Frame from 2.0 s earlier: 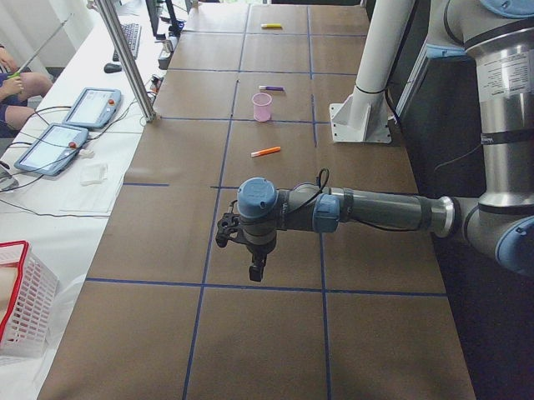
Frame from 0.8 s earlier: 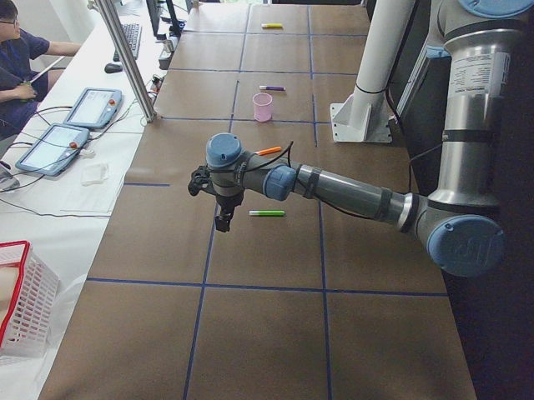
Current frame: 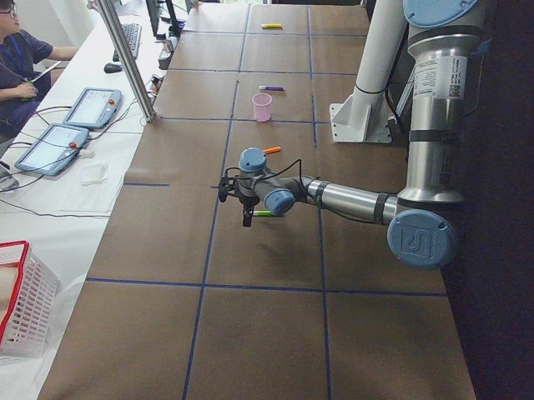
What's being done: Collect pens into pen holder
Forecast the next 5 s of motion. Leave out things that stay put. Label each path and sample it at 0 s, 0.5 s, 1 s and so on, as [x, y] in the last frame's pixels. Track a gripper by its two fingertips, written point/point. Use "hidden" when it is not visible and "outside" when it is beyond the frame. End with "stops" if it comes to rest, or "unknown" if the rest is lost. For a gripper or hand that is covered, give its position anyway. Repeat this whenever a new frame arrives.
green pen: [267, 213] [267, 213] [267, 213] [266, 213] [262, 211] [249, 177] [249, 147] [248, 116] [248, 86] [253, 88] [257, 94]
robot's left gripper: [248, 225]/[250, 205] [259, 222]/[261, 204] [263, 220]/[265, 207] [261, 216]/[262, 208] [258, 212]/[258, 209] [244, 178]/[245, 175] [229, 123]/[231, 120] [234, 96]/[235, 93] [244, 86]/[244, 84] [251, 89]/[251, 86] [252, 90]/[253, 84]

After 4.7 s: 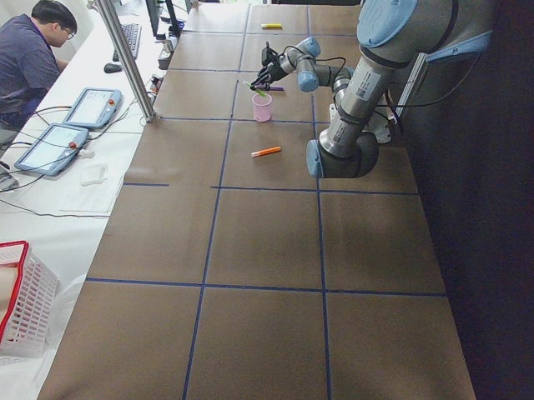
green pen: [255, 89] [258, 97] [261, 105] stops
robot's left gripper: [252, 89]/[252, 87] [253, 91]/[254, 79] [258, 88]/[260, 73] [261, 104]/[265, 90] [251, 117]/[261, 105] stops
robot's right gripper: [279, 3]/outside [279, 3]/outside [279, 3]/outside [279, 3]/outside [279, 7]/outside [275, 17]/[275, 10] [270, 23]/[269, 17] [268, 25]/[268, 20] stops

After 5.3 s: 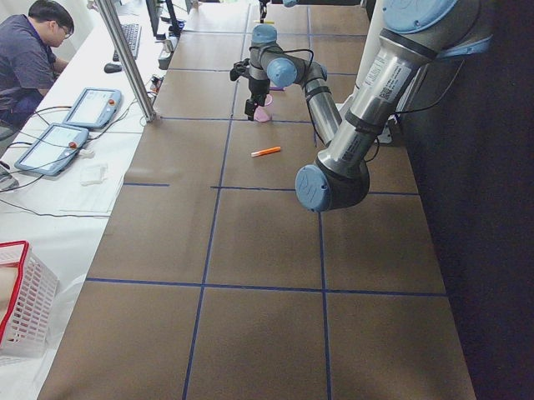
yellow pen: [264, 22] [251, 21] [238, 21] hidden hidden hidden hidden [257, 97] [261, 104] hidden hidden
robot's left gripper: [251, 121]/[262, 107] [251, 124]/[261, 111] [244, 133]/[254, 120] [243, 136]/[253, 122] [243, 138]/[252, 124] [242, 139]/[251, 124] [242, 138]/[251, 124] [242, 138]/[251, 124] [242, 138]/[251, 123] [247, 136]/[253, 121] [253, 140]/[254, 125]
robot's right gripper: [260, 22]/[260, 21] [245, 14]/[245, 13] [234, 19]/[234, 19] [231, 47]/[231, 46] [239, 67]/[240, 66] [246, 76]/[247, 74] [251, 84]/[251, 83] [254, 89]/[255, 87] [257, 92]/[257, 87] [255, 82]/[258, 73] [248, 60]/[251, 51]

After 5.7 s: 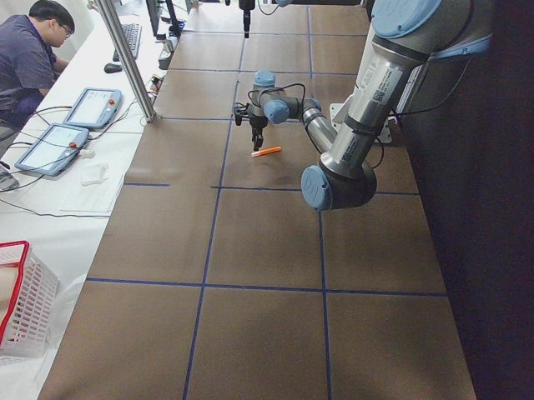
orange pen: [266, 152] [266, 152] [261, 141] [254, 124] [246, 107] [253, 86] [257, 75] [256, 84] [255, 93] [258, 100] [262, 107]
robot's left gripper: [257, 151]/[255, 141] [262, 157]/[260, 149] [262, 156]/[262, 153] [258, 147]/[258, 145] [242, 110]/[242, 107] [245, 81]/[246, 78] [251, 72]/[253, 69] [250, 82]/[250, 79] [250, 94]/[250, 90] [256, 98]/[256, 94] [258, 98]/[260, 84]

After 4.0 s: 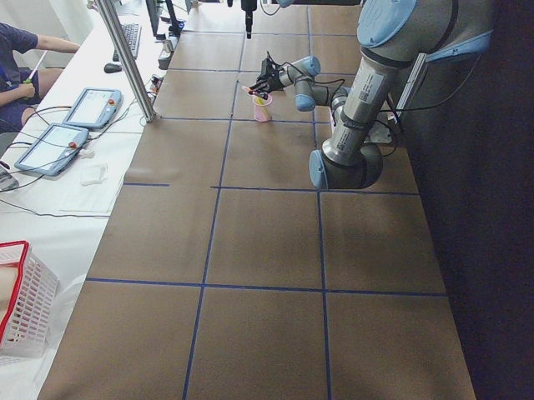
orange pen: [255, 93] [258, 100] [262, 107] stops
robot's left gripper: [250, 94]/[250, 90] [256, 98]/[256, 94] [258, 98]/[260, 84] [258, 97]/[262, 81] [259, 117]/[262, 103] [255, 128]/[260, 115] stops
robot's right gripper: [249, 38]/[249, 30] [249, 39]/[249, 30] [250, 39]/[250, 30] [251, 41]/[251, 32] [254, 50]/[255, 41] [264, 71]/[265, 60] [263, 85]/[265, 76] [264, 90]/[265, 84] [265, 91]/[265, 86] [264, 88]/[264, 86] [252, 73]/[252, 72]

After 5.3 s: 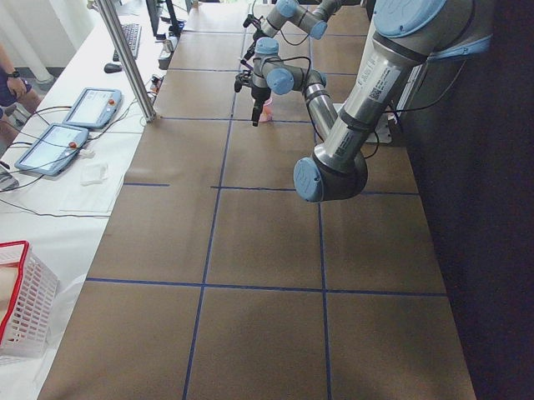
purple pen: [249, 67] hidden hidden hidden hidden hidden [262, 102] stops
robot's left gripper: [256, 126]/[260, 113] [256, 127]/[260, 114] [256, 128]/[260, 114] [256, 127]/[260, 114] [256, 126]/[260, 113] [256, 126]/[260, 113] [255, 126]/[260, 113] [251, 127]/[256, 113] [232, 139]/[240, 124] [213, 168]/[225, 151] [203, 212]/[217, 190]
robot's right gripper: [242, 64]/[243, 63] [243, 65]/[244, 64] [246, 70]/[247, 69] [247, 76]/[248, 75] [251, 81]/[252, 80] [253, 84]/[256, 81] [255, 85]/[262, 78] [260, 74]/[266, 65] [255, 52]/[257, 41] [256, 17]/[252, 7] outside

